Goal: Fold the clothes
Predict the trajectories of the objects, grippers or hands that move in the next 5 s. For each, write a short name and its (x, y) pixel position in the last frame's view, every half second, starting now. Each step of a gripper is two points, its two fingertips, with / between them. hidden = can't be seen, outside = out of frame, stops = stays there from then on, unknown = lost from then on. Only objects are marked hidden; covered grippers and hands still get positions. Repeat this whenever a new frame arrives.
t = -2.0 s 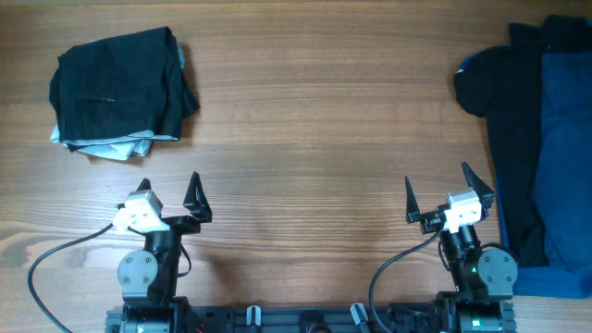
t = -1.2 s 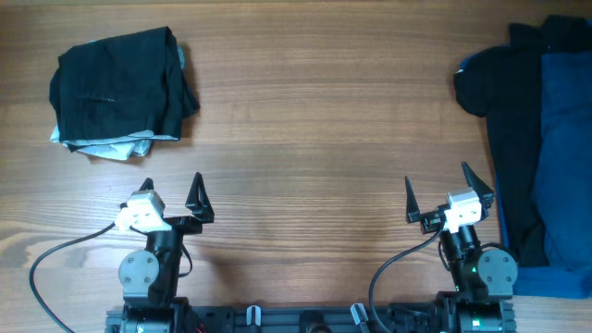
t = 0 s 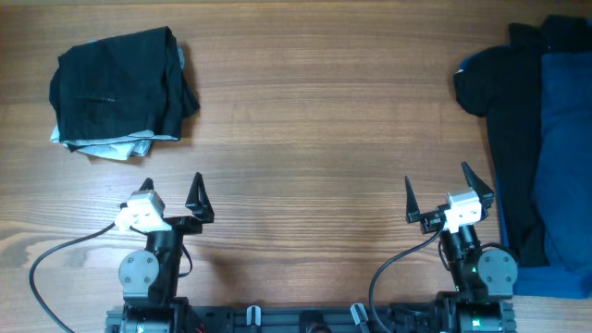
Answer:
robot's right gripper: (409, 177)/(461, 163) (401, 181)/(452, 162) (419, 181)/(478, 158) (455, 110)/(522, 98) (531, 45)/outside (525, 63)/(571, 70) (534, 56)/(577, 65) (478, 70)/(523, 78) (491, 59)/(536, 69) (521, 72)/(561, 82) (559, 77)/outside

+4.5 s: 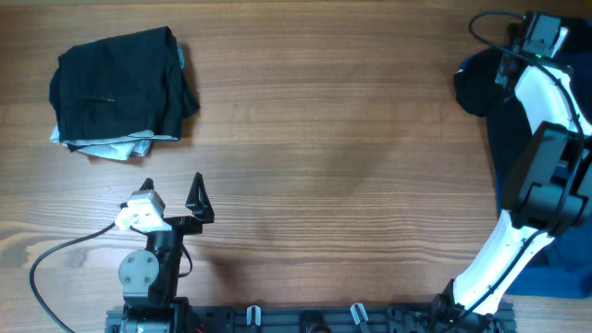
blue shorts: (572, 159) (572, 159) (572, 159) (571, 158) (567, 153) (564, 148) (544, 142) (461, 132) (378, 122) (328, 116) (328, 116)
robot's right gripper: (521, 72)/(561, 82) (559, 77)/outside (548, 87)/(582, 96) (558, 92)/(568, 95) (560, 83)/(584, 90) (580, 80)/(581, 80) (472, 40)/(473, 40) (257, 83)/(294, 69) (371, 62)/(411, 63) (413, 54)/(445, 57) (396, 73)/(423, 71)

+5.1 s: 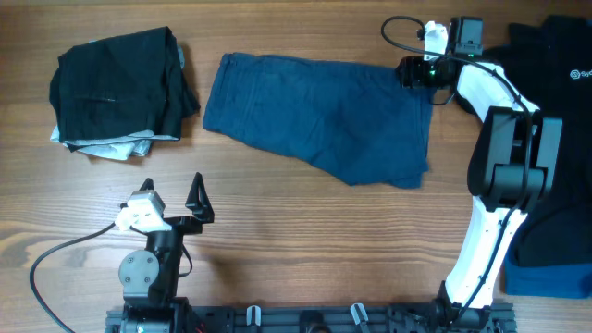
blue shorts: (328, 116) (328, 115) (328, 115) (327, 117) (324, 122) (316, 144) (309, 161) (309, 163) (309, 163) (311, 161) (318, 150)
robot's right gripper: (397, 72)/(422, 70) (407, 71)/(407, 71) (410, 76)/(410, 76) (362, 130)/(362, 130) (317, 186)/(317, 186) (312, 248)/(313, 247) (299, 288)/(310, 280) (319, 223)/(335, 217) (381, 105)/(381, 105) (382, 90)/(382, 90) (386, 57)/(386, 57)

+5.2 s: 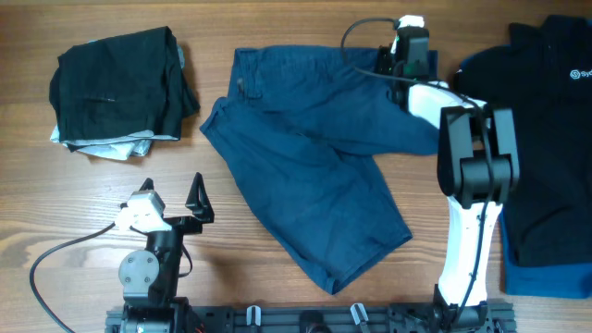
robot's left gripper: (150, 180)/(195, 174) (150, 180)/(195, 174) (151, 179)/(198, 176) (178, 151)/(222, 151) (198, 142)/(217, 141) (194, 134)/(215, 132) (196, 131)/(215, 129) (196, 123)/(215, 122) (201, 129)/(218, 128) (207, 134)/(213, 133) (205, 157)/(205, 157)
robot's right gripper: (393, 48)/(393, 48) (445, 39)/(495, 48) (446, 56)/(496, 65) stops

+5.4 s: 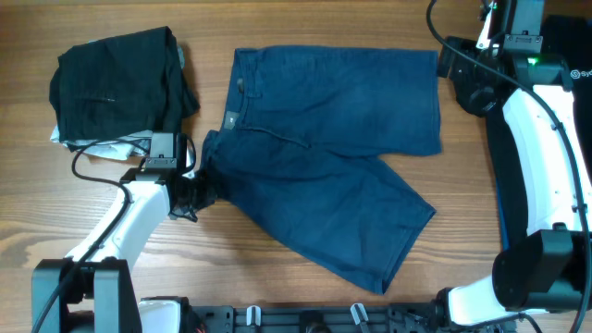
robot's left gripper: (206, 200)/(211, 198) (214, 174)/(214, 174) (222, 163)/(222, 163) (206, 170)/(206, 170) (213, 187)/(215, 186) (218, 206)/(218, 206) (175, 171)/(207, 169) (194, 169)/(218, 174) (206, 182)/(212, 183) (198, 219)/(222, 209) (204, 142)/(210, 140)

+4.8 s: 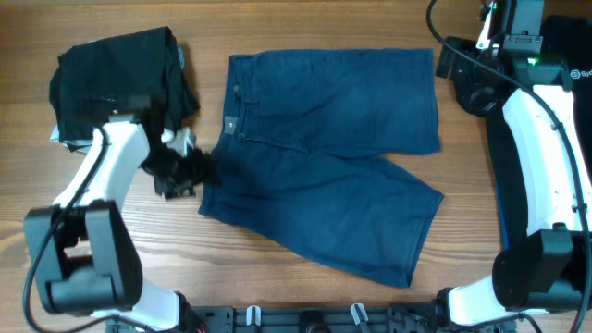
blue shorts: (328, 156) (328, 156) (328, 156) (328, 156) (328, 156) (328, 156) (320, 148) (316, 144) stops
robot's left gripper: (197, 191)/(219, 181) (232, 142)/(239, 141) (234, 159)/(237, 158) (222, 89)/(247, 88) (235, 83)/(256, 83) (245, 85)/(253, 85) (239, 74)/(239, 74) (218, 63)/(239, 61) (185, 57)/(229, 50) stops
robot's right gripper: (446, 57)/(496, 66) (446, 56)/(496, 66) (446, 56)/(496, 66) (446, 56)/(496, 66) (446, 56)/(496, 66) (446, 56)/(496, 66) (446, 56)/(496, 66) (445, 56)/(496, 66) (446, 56)/(496, 66) (430, 89)/(478, 97) (435, 141)/(458, 150)

